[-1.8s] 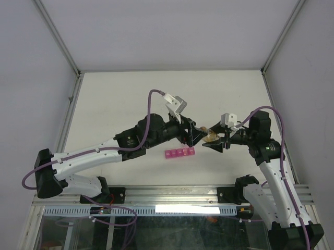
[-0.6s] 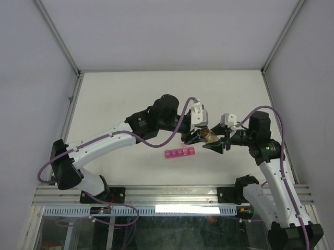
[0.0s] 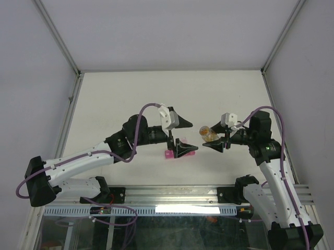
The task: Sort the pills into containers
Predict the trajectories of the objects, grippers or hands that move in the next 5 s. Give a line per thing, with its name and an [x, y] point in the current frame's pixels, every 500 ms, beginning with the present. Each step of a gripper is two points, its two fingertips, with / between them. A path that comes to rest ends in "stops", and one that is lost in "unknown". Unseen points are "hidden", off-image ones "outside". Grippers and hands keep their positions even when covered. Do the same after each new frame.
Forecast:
robot's left gripper: [193, 126]/[198, 147] [196, 127]/[208, 138] [200, 126]/[210, 133] [204, 129]/[210, 135] [208, 129]/[207, 148] [200, 123]/[204, 146] [197, 121]/[211, 136] [202, 125]/[211, 134] [207, 129]/[211, 137] [195, 122]/[204, 142] [201, 120]/[211, 132]

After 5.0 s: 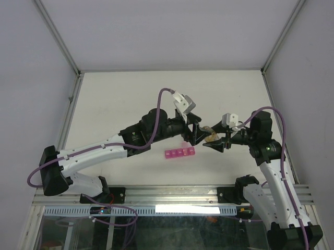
clear pill bottle with yellow pills: [209, 134] [210, 134] [209, 135] [193, 129] [165, 120] [136, 111] [114, 103] [103, 99] [104, 94] stops
robot's left gripper: [202, 120]/[211, 133] [207, 128]/[211, 133] [208, 129]/[211, 136] [205, 132]/[208, 139] [185, 127]/[188, 132] [131, 106]/[137, 106] [105, 101]/[111, 98] [95, 95]/[100, 91] [94, 91]/[108, 83] [110, 75]/[126, 70] [166, 120]/[171, 138]
robot's right gripper: [203, 143]/[204, 131] [203, 142]/[205, 131] [203, 143]/[204, 131] [202, 146]/[205, 127] stops

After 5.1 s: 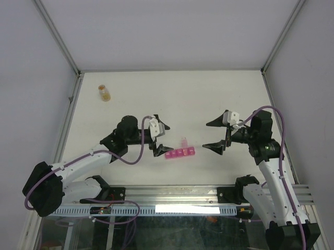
robot's left gripper: [170, 128]/[173, 148] [172, 141]/[173, 160] [174, 148]/[176, 160] [174, 152]/[176, 158] stops
robot's right gripper: [202, 144]/[206, 124] [202, 144]/[206, 125] [202, 144]/[206, 125] [202, 143]/[206, 124] [201, 132]/[203, 129] [193, 137]/[193, 137] [188, 139]/[188, 139] [185, 142]/[185, 142] [187, 148]/[187, 148] stops

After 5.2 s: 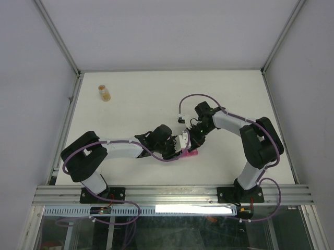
robot's left gripper: [177, 151]/[178, 158] [177, 151]/[178, 158] [177, 151]/[178, 158] [176, 149]/[179, 160] [178, 139]/[184, 155] [165, 130]/[173, 142] [157, 123]/[164, 127] [143, 104]/[153, 111] [131, 105]/[141, 118] [132, 106]/[141, 121] [133, 107]/[141, 122]
robot's right gripper: [189, 151]/[189, 151] [187, 151]/[187, 151] [188, 152]/[188, 152] [189, 147]/[189, 147] [192, 143]/[192, 143] [197, 134]/[198, 133] [207, 131]/[211, 119] [219, 110]/[235, 93] [222, 112]/[240, 95] [228, 110]/[249, 96] [230, 111]/[252, 97]

